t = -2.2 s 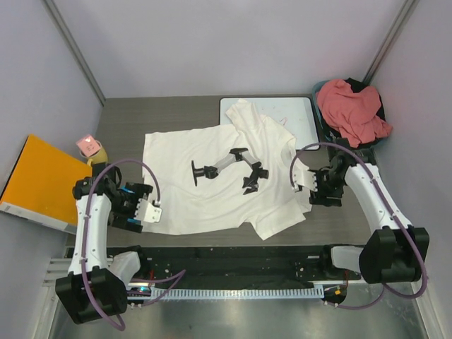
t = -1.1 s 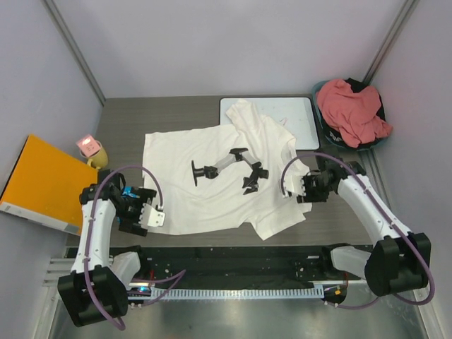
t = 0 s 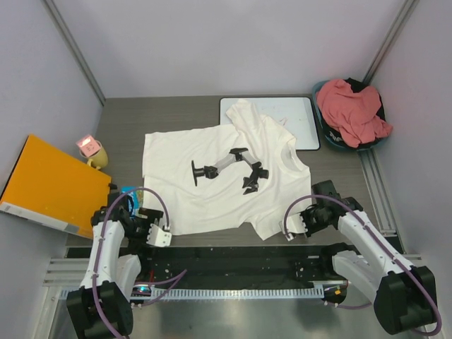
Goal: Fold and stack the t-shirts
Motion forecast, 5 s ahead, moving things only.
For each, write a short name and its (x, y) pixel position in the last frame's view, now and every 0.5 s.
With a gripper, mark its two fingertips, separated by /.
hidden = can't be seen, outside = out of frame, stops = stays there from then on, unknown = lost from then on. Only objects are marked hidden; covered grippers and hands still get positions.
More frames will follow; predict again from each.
robot's left gripper: (154, 221)/(148, 245) (152, 231)/(150, 237) (151, 236)/(150, 236) (152, 235)/(152, 235) (152, 229)/(152, 229) (150, 222)/(150, 222) (155, 235)/(152, 246) (156, 237)/(154, 246) (161, 222)/(160, 231) (158, 221)/(158, 223) (157, 218)/(157, 218)
robot's right gripper: (305, 223)/(304, 221) (303, 220)/(303, 220) (303, 217)/(303, 217) (303, 216)/(301, 211) (304, 205)/(304, 205) (306, 192)/(306, 192) (303, 182)/(303, 182) stops

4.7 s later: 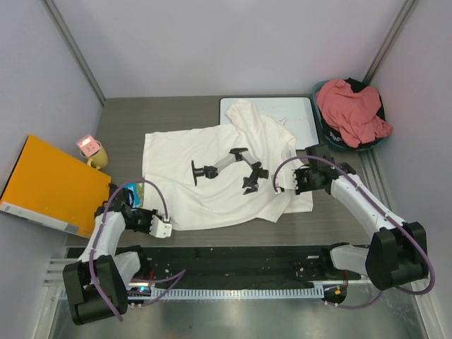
white t-shirt with robot arm print: (227, 172) (227, 171) (227, 170) (227, 169) (227, 169) (227, 168) (227, 164) (227, 161) (227, 159) stops
robot's left gripper: (157, 221)/(157, 221) (155, 219)/(155, 219) (154, 222)/(154, 222) (157, 227)/(154, 237) (156, 220)/(155, 224) (152, 225)/(151, 225) (148, 221)/(148, 221) (147, 202)/(147, 202) (148, 186)/(148, 187) (149, 176)/(149, 177) (151, 173)/(151, 174)
robot's right gripper: (301, 181)/(301, 181) (301, 180)/(301, 180) (300, 174)/(300, 174) (302, 169)/(302, 169) (302, 169)/(302, 169) (302, 168)/(302, 168) (303, 160)/(303, 160) (303, 151)/(303, 151) (302, 144)/(302, 144) (300, 137)/(300, 137) (297, 133)/(297, 133)

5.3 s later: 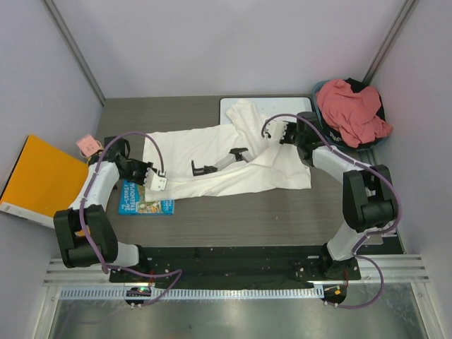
white t-shirt with robot arm print: (227, 156) (227, 156) (227, 156) (227, 156) (227, 156) (227, 156) (227, 156) (222, 152) (218, 146) (232, 144) (234, 144)
robot's left gripper: (151, 172)/(151, 173) (150, 180)/(150, 182) (153, 205)/(152, 208) (154, 207)/(153, 209) (155, 203)/(154, 205) (157, 201)/(157, 201) (158, 199)/(158, 199) (159, 192)/(159, 192) (150, 117)/(150, 117) (177, 142)/(176, 157) (189, 171)/(182, 193)
robot's right gripper: (294, 127)/(294, 127) (302, 143)/(305, 133) (302, 191)/(301, 179) (299, 191)/(298, 180) (298, 188)/(298, 177) (297, 190)/(296, 179) (295, 191)/(295, 179) (294, 177)/(294, 177) (294, 114)/(294, 114) (299, 124)/(299, 124) (299, 154)/(301, 143)

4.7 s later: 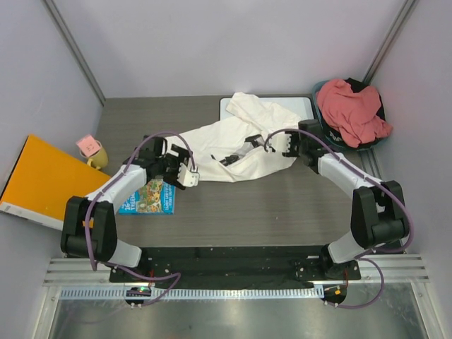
blue paperback book: (146, 197) (146, 197) (146, 197) (146, 197) (148, 178) (150, 157) (150, 157) (144, 157) (138, 157) stops
robot's left gripper: (189, 154)/(184, 175) (185, 181)/(179, 201) (171, 220)/(171, 221) (163, 223)/(163, 223) (151, 191)/(151, 191) (159, 179)/(159, 179) (181, 172)/(181, 172) (169, 163)/(169, 164) (148, 174)/(148, 174) (169, 146)/(169, 146) (169, 150)/(169, 150)
robot's right gripper: (301, 145)/(302, 135) (293, 157)/(294, 147) (291, 158)/(292, 149) (291, 156)/(292, 147) stops

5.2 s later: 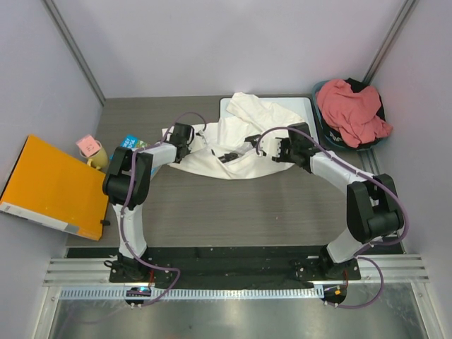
blue paperback book: (138, 157) (135, 159) (131, 160) (130, 160) (130, 160) (130, 160) (129, 158) (128, 153) stops
robot's left gripper: (168, 150)/(168, 150) (161, 163)/(161, 163) (151, 170)/(151, 171) (150, 170)/(150, 170) (156, 180)/(156, 180) (142, 190)/(142, 190) (129, 180)/(129, 180) (123, 173)/(123, 173) (123, 176)/(123, 176) (144, 155)/(144, 155) (150, 160)/(150, 160)
robot's right gripper: (288, 154)/(289, 146) (286, 150)/(288, 142) (286, 149)/(287, 141) stops

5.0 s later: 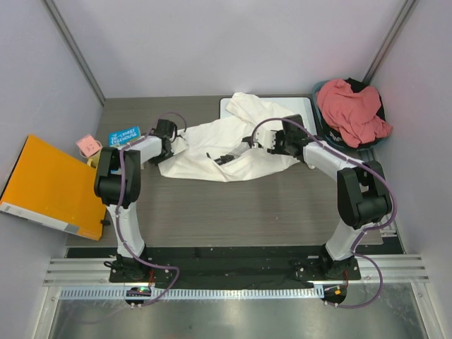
robot's left gripper: (150, 160)/(150, 160) (137, 162)/(137, 162) (150, 150)/(155, 160) (164, 151)/(167, 164) (180, 145)/(180, 158) (195, 157)/(192, 165) (204, 149)/(200, 157) (216, 154)/(211, 162) (211, 161)/(207, 166) (206, 161)/(205, 161) (202, 161)/(202, 161)
robot's right gripper: (283, 147)/(284, 140) (283, 148)/(285, 140) (286, 152)/(287, 139) (308, 160)/(310, 144) (317, 169)/(318, 152) (318, 169)/(319, 153) (318, 170)/(319, 154) (318, 170)/(319, 154) (318, 169)/(319, 153) (317, 167)/(317, 150) (299, 166)/(297, 152)

